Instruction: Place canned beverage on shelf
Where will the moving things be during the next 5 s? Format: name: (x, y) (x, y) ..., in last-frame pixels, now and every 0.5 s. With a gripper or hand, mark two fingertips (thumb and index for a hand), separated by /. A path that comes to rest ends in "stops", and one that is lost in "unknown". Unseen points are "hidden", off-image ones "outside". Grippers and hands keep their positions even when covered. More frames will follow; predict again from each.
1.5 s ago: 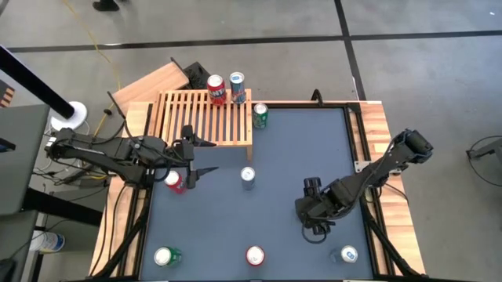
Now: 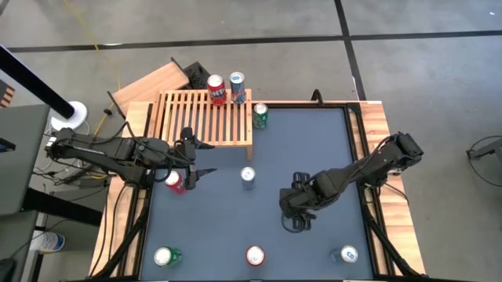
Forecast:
robot's left gripper: (215, 148)/(217, 168) (212, 149)/(215, 169) (210, 148)/(212, 168) (201, 145)/(204, 164) (201, 145)/(205, 164) (201, 146)/(205, 165) (204, 172)/(201, 191) (215, 187)/(213, 204) (214, 189)/(222, 205) (210, 194)/(221, 207) (205, 196)/(218, 208)
robot's right gripper: (290, 213)/(291, 197) (257, 208)/(257, 192) (218, 207)/(219, 191) (217, 205)/(218, 191) (217, 211)/(217, 194) (218, 215)/(216, 194) (257, 202)/(254, 181) (294, 189)/(294, 174) (309, 186)/(309, 185) (306, 188)/(306, 188) (307, 189)/(307, 189)

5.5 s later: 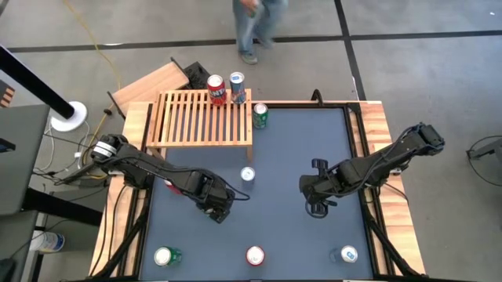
green soda can: (213, 207) (213, 207) hidden (217, 184) (216, 148) (202, 117) (191, 99) (189, 92) (191, 94) (188, 108) (189, 116)
hand on the left: (257, 6)/(254, 13) (292, 31)/(286, 38) (384, 76)/(378, 83) (464, 151)/(457, 159) (449, 217)/(453, 230) outside outside outside outside outside outside
robot's left gripper: (204, 202)/(217, 213) (207, 202)/(218, 213) (214, 201)/(223, 213) (210, 174)/(217, 189) (209, 137)/(213, 152) (196, 103)/(202, 114) (181, 89)/(189, 99) (184, 84)/(193, 92) (181, 83)/(191, 90) (179, 101)/(189, 110) (181, 109)/(190, 118)
robot's right gripper: (307, 189)/(307, 189) (307, 189)/(307, 189) (307, 190)/(307, 190) (306, 191)/(306, 191) (297, 195)/(297, 195) (294, 191)/(294, 191) (292, 184)/(292, 184) (288, 174)/(288, 174) (288, 170)/(288, 170) stops

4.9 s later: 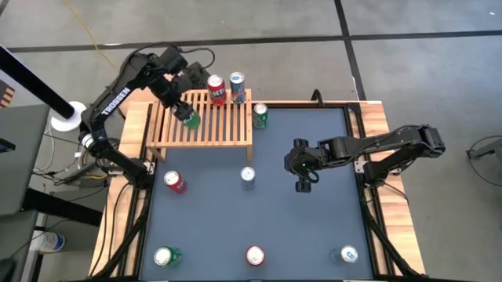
green soda can: (188, 116) (190, 115) (193, 116) (198, 118) (188, 125) (187, 127) stops
robot's left gripper: (180, 108)/(189, 117) (181, 108)/(190, 116) (189, 105)/(198, 113) (192, 109)/(200, 118) (180, 117)/(188, 126) (180, 119)/(188, 129) (180, 120)/(190, 130) (179, 117)/(188, 128) (179, 114)/(188, 126) stops

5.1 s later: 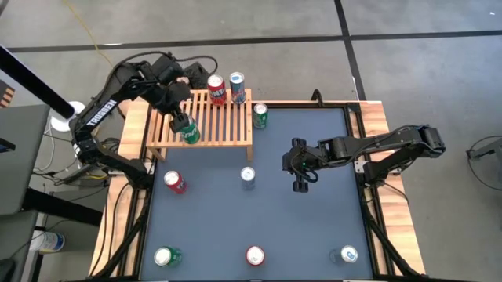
green soda can: (188, 129) (188, 129) (188, 129) (188, 129) (188, 129) (190, 129) (195, 129) (196, 125) (196, 120) (191, 108) (194, 99)
robot's left gripper: (182, 111)/(190, 125) (161, 104)/(171, 118) (170, 124)/(179, 138) (178, 136)/(186, 151) (180, 129)/(191, 142) (183, 125)/(195, 139) (189, 123)/(202, 136) (192, 120)/(202, 131) (192, 112)/(202, 124) (188, 101)/(195, 114) (193, 90)/(198, 102)

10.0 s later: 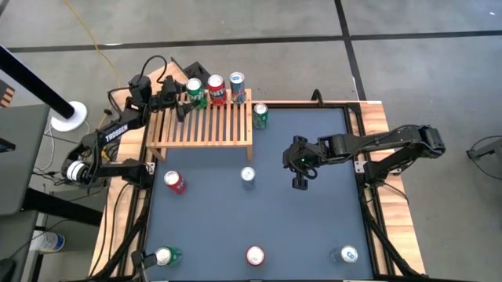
robot's left gripper: (195, 87)/(200, 101) (194, 85)/(201, 100) (194, 85)/(201, 100) (194, 85)/(200, 99) (190, 85)/(197, 100) (180, 90)/(190, 103) (185, 107)/(192, 123) (199, 157)/(191, 177) (202, 198)/(190, 217) (203, 198)/(195, 218) (211, 185)/(208, 206)
robot's right gripper: (284, 167)/(284, 167) (284, 167)/(284, 167) (284, 167)/(284, 167) (284, 167)/(284, 167) (284, 167)/(284, 167) (283, 167)/(283, 167) (276, 166)/(276, 166) (265, 163)/(265, 163) (259, 188)/(259, 188) (254, 208)/(254, 208) (263, 206)/(263, 206)

